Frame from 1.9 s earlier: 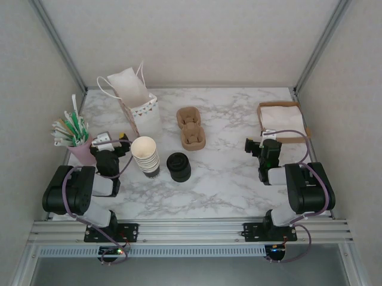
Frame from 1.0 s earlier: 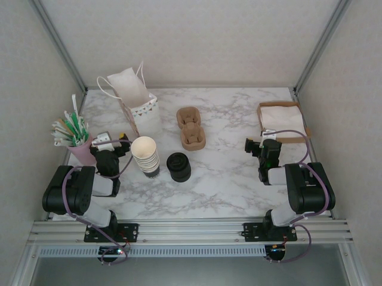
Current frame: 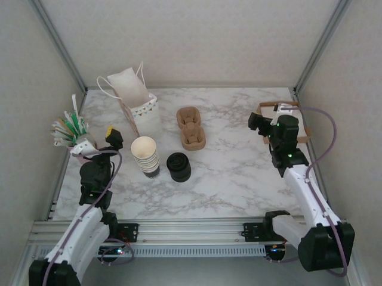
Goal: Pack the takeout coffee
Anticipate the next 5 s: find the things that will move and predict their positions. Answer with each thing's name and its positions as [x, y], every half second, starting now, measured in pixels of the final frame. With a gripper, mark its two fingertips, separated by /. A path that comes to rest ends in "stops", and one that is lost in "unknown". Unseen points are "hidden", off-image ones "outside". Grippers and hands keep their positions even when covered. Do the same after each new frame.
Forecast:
green paper cup: [145, 152] [145, 152] [145, 152] [145, 152] [145, 152] [145, 152] [145, 152] [145, 152] [144, 152] [143, 149] [144, 137]
robot's left gripper: [90, 135]/[109, 126] [102, 134]/[116, 123] [111, 143]/[126, 129] [111, 152]/[122, 139] [121, 159]/[127, 151] [124, 161]/[129, 154] [128, 163]/[132, 156] stops
robot's right gripper: [255, 114]/[277, 119] [253, 129]/[273, 138] [234, 133]/[249, 138] [197, 136]/[211, 134] [165, 139]/[176, 135] [152, 140]/[159, 137] [150, 141]/[155, 139] [151, 142]/[154, 141] [153, 141]/[153, 141] [152, 140]/[152, 140] [154, 129]/[154, 129]

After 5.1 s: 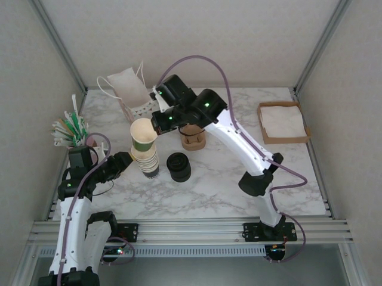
green paper cup: [144, 135] [181, 121] [220, 132] [226, 145] [221, 147] [221, 148] stops
robot's left gripper: [128, 162]/[133, 157] [111, 150]/[123, 139] [106, 135]/[120, 124] [136, 125]/[152, 117] [148, 120]/[164, 114] [151, 119]/[168, 114] [150, 117]/[167, 112] [129, 119]/[143, 113] [123, 146]/[134, 139] [128, 160]/[140, 151] [134, 168]/[140, 163]
robot's right gripper: [156, 125]/[156, 125] [193, 111]/[193, 111] [234, 128]/[234, 128] [238, 141]/[238, 141] [232, 143]/[232, 143] [231, 146]/[233, 146] [230, 147]/[240, 148] [235, 147]/[257, 150] [239, 152]/[260, 158] [224, 149]/[242, 151] [200, 157]/[216, 151]

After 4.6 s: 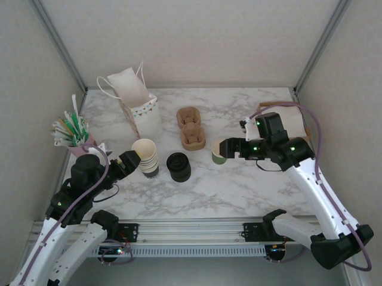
black cup lid: [177, 162] [177, 162] [177, 162] [177, 162] [177, 162] [178, 162] [179, 162] [181, 162] [184, 164] stops
robot's left gripper: [129, 161]/[139, 153] [135, 169]/[141, 165] [140, 179]/[145, 175] [149, 186]/[152, 182] [155, 188]/[158, 183] [156, 189]/[159, 184] [156, 189]/[159, 185] [153, 183]/[156, 179] [151, 184]/[154, 180] stops
robot's right gripper: [220, 150]/[238, 151] [198, 159]/[214, 152] [189, 162]/[205, 152] [174, 166]/[189, 153] [170, 165]/[185, 151] [171, 166]/[186, 151] [171, 166]/[184, 153] [172, 166]/[184, 154] [178, 169]/[191, 158] stops

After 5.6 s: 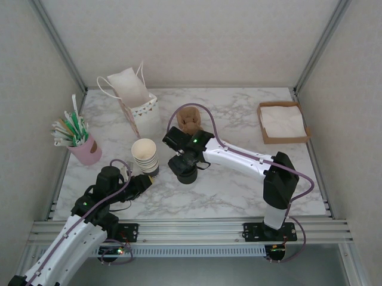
black cup lid: [185, 164] [184, 163] [186, 159] [206, 150] [226, 145] [230, 145] [226, 145] [223, 147] [222, 147] stops
robot's left gripper: [149, 184]/[152, 180] [146, 183]/[151, 179] [134, 168]/[140, 164] [139, 145]/[148, 140] [170, 127]/[187, 123] [192, 124]/[210, 120] [188, 127]/[205, 122] [187, 126]/[203, 122] [185, 127]/[201, 122] stops
robot's right gripper: [177, 167]/[191, 157] [176, 166]/[190, 156] [178, 159]/[194, 151] [199, 149]/[216, 144] [220, 143]/[237, 141] [223, 143]/[239, 142] [220, 144]/[235, 143] [216, 146]/[232, 145] [214, 145]/[230, 142] stops

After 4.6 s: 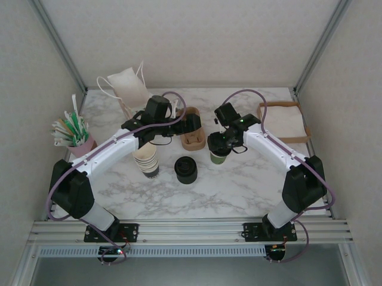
black cup lid: [220, 147] [220, 147] [220, 146] [220, 146] [220, 146] [220, 147] [220, 147] [220, 147] [220, 149] [221, 155] [221, 154]
robot's right gripper: [213, 146]/[229, 143] [212, 146]/[228, 143] [212, 146]/[227, 143] [213, 145]/[229, 142] [213, 145]/[229, 142] [212, 146]/[228, 143] [212, 147]/[228, 144] [212, 148]/[228, 145] [212, 149]/[228, 146] [214, 156]/[230, 152] [214, 157]/[233, 152]

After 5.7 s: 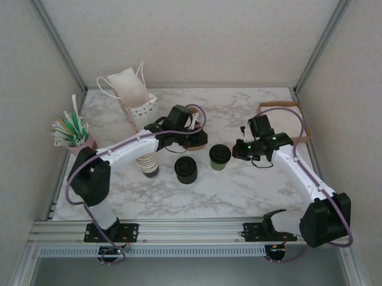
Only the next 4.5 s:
robot's left gripper: [207, 140]/[207, 140] [209, 145]/[209, 145] [210, 147]/[210, 147] [211, 148]/[211, 148] [215, 154]/[215, 154] [212, 150]/[213, 149] [216, 145]/[217, 145] [213, 150]/[214, 150] [211, 150]/[212, 149] [213, 144]/[214, 144]
robot's right gripper: [234, 154]/[234, 154] [231, 153]/[231, 153] [230, 152]/[230, 152] [231, 147]/[231, 147] [233, 147]/[233, 147] [237, 149]/[237, 149] [234, 157]/[234, 157] [233, 153]/[233, 153] [234, 150]/[234, 150] [233, 157]/[233, 157]

